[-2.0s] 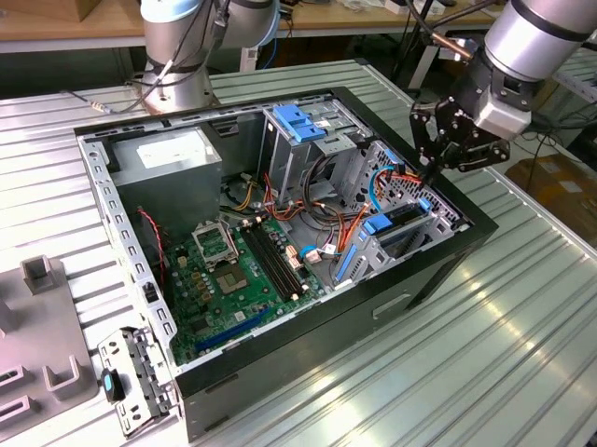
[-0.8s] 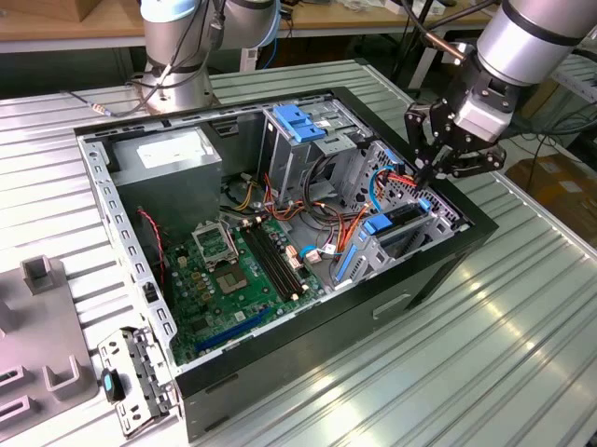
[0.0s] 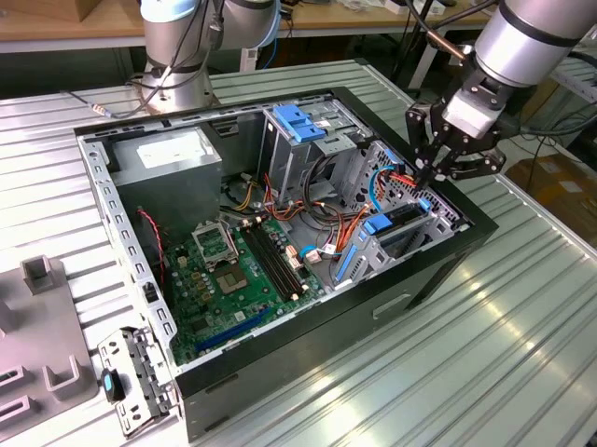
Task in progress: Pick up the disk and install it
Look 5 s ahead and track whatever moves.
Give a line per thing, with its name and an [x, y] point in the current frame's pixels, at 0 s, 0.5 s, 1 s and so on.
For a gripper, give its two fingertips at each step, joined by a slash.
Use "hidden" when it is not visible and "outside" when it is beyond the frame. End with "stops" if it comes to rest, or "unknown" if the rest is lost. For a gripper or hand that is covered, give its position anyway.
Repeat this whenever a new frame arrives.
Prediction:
gripper: [421, 178]/[425, 181] [421, 178]/[425, 181] [420, 180]/[424, 183] [418, 182]/[422, 185] [413, 187]/[417, 190] [415, 191]/[419, 194] stops

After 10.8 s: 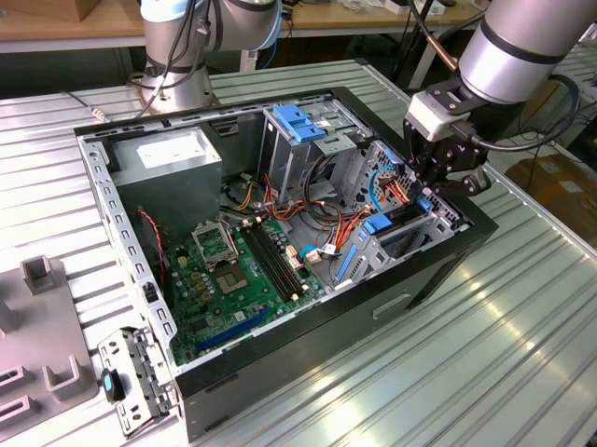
gripper: [418, 194]/[418, 194] [418, 194]/[418, 194] [417, 194]/[418, 194] [417, 194]/[418, 194] [413, 196]/[413, 197] [408, 198]/[409, 198] [409, 193]/[410, 193] [416, 180]/[416, 180] [411, 168]/[412, 168] [400, 156]/[400, 156] [399, 160]/[399, 160]

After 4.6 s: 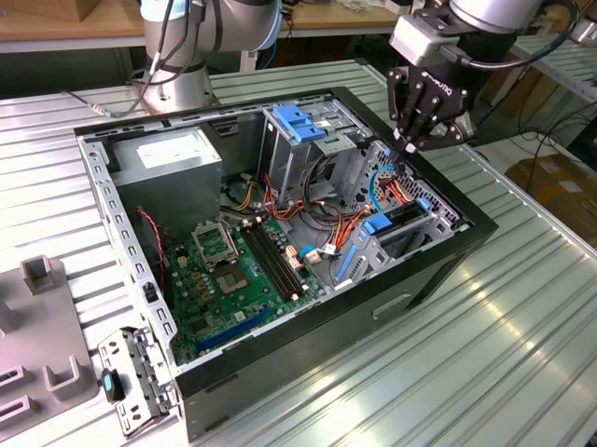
gripper: [400, 156]/[400, 157] [398, 161]/[398, 161] [395, 161]/[398, 165] [395, 162]/[399, 166] [399, 160]/[402, 163] [403, 163]/[407, 167] [403, 166]/[407, 169] [401, 169]/[405, 172] [401, 173]/[402, 173] stops

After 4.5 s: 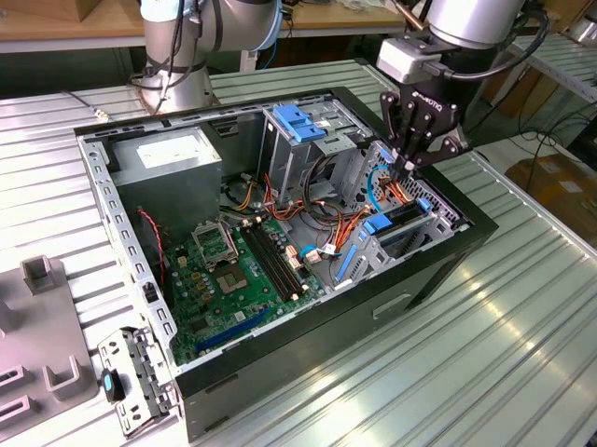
gripper: [401, 176]/[401, 176] [403, 173]/[403, 174] [407, 167]/[407, 167] [404, 165]/[404, 165] [403, 164]/[403, 164] [403, 164]/[403, 164] [400, 161]/[407, 167] [400, 161]/[408, 167] [398, 156]/[413, 168] [396, 159]/[410, 171] [395, 163]/[410, 175]

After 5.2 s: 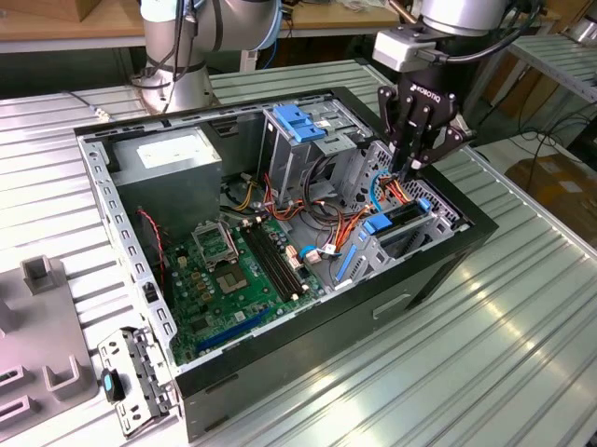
gripper: [396, 166]/[411, 177] [403, 176]/[410, 181] [405, 182]/[412, 186] [402, 182]/[413, 189] [402, 183]/[413, 190] [408, 188]/[411, 190] [408, 193]/[412, 195] [407, 195]/[411, 197] [403, 197]/[407, 199] stops

